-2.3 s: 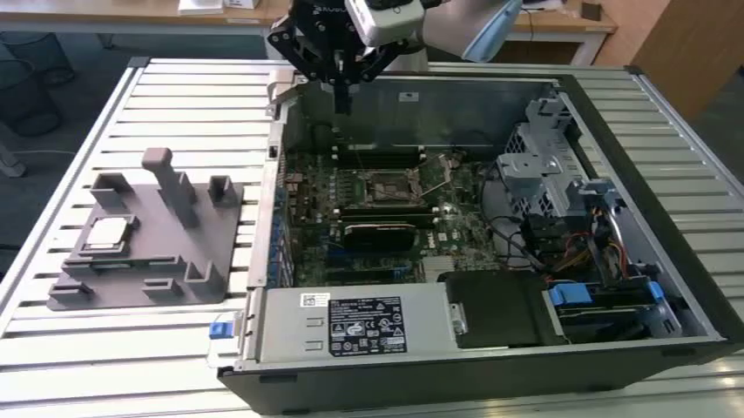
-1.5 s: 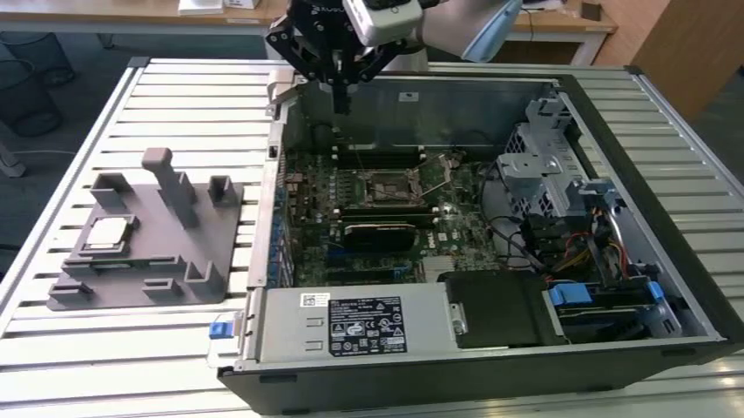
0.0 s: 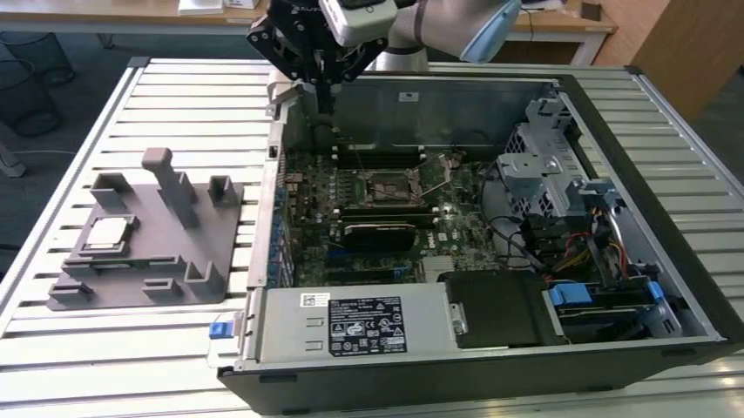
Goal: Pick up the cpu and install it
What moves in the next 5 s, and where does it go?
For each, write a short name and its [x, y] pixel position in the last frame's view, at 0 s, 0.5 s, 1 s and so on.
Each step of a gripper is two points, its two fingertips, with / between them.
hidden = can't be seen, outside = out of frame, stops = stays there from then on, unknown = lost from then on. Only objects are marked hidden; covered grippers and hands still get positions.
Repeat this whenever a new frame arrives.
gripper: [327, 119]/[326, 119] [320, 119]/[319, 119] [311, 119]/[310, 119] [301, 120]/[300, 120] [293, 120]/[292, 120] [286, 120]/[285, 120] [281, 120]/[280, 120] [274, 120]/[274, 120] [268, 120]/[268, 120] [263, 120]/[263, 120] [258, 121]/[257, 121]

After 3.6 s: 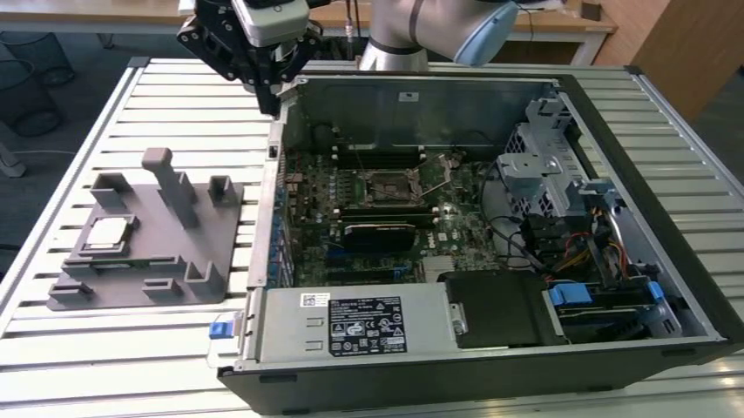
gripper: [273, 120]/[272, 120] [267, 120]/[266, 120] [262, 120]/[261, 120] [256, 121]/[255, 121] [250, 121]/[249, 121] [243, 121]/[242, 121] [240, 128]/[239, 128] [238, 133]/[237, 133] [229, 133]/[228, 133] [218, 134]/[217, 133] [209, 134]/[208, 134]

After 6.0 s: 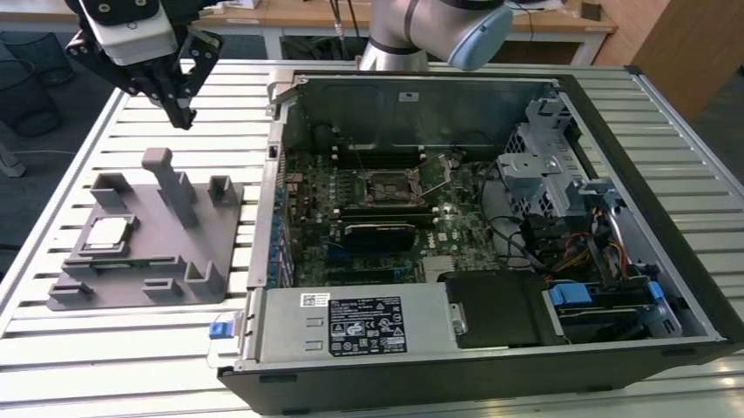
gripper: [191, 134]/[190, 134] [182, 135]/[181, 135] [174, 135]/[173, 135] [165, 135]/[164, 135] [158, 135]/[157, 135] [152, 136]/[151, 136] [145, 136]/[145, 136] [139, 136]/[138, 136] [132, 137]/[131, 137] [126, 137]/[125, 137] [120, 137]/[119, 137]

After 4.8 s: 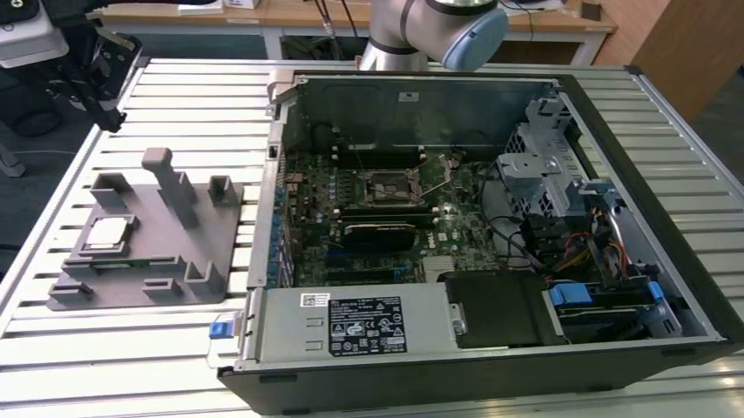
gripper: [122, 137]/[121, 137] [115, 137]/[114, 137] [105, 138]/[104, 138] [93, 138]/[92, 138] [80, 139]/[79, 139] [65, 140]/[64, 140] [50, 141]/[49, 141] [36, 142]/[35, 142] [21, 142]/[20, 142] [8, 142]/[7, 142] [8, 145]/[7, 145]

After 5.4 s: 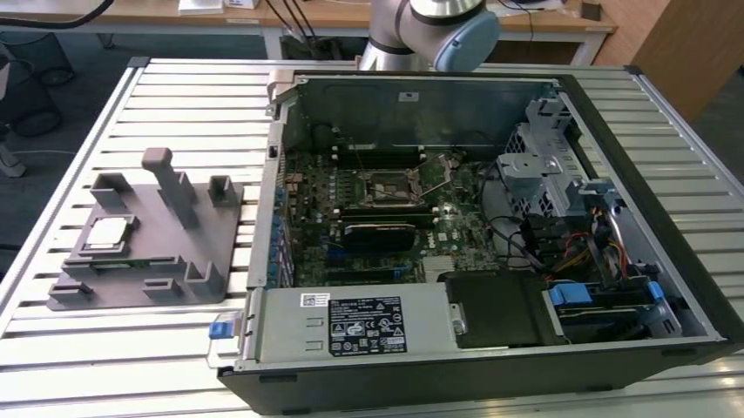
gripper: [12, 150]/[11, 150] [19, 156]/[14, 156] [34, 162]/[9, 162] [47, 166]/[4, 166] [58, 170]/outside [66, 173]/outside [71, 178]/[2, 178] [75, 182]/[6, 185] [81, 187]/[13, 190] [91, 192]/[23, 195] [92, 194]/[26, 198]

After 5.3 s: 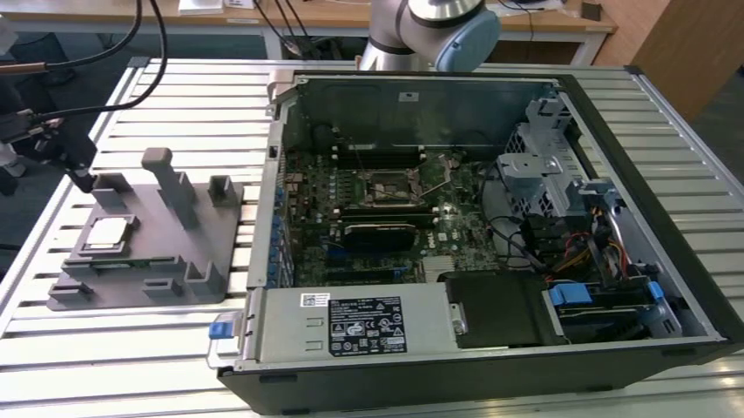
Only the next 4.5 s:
gripper: [94, 196]/[27, 199] [97, 201]/[32, 204] [104, 205]/[40, 208] [110, 209]/[47, 212] [113, 213]/[51, 217] [117, 217]/[55, 221] [118, 220]/[58, 223] [120, 221]/[59, 224] [124, 224]/[65, 227] [129, 227]/[70, 231]

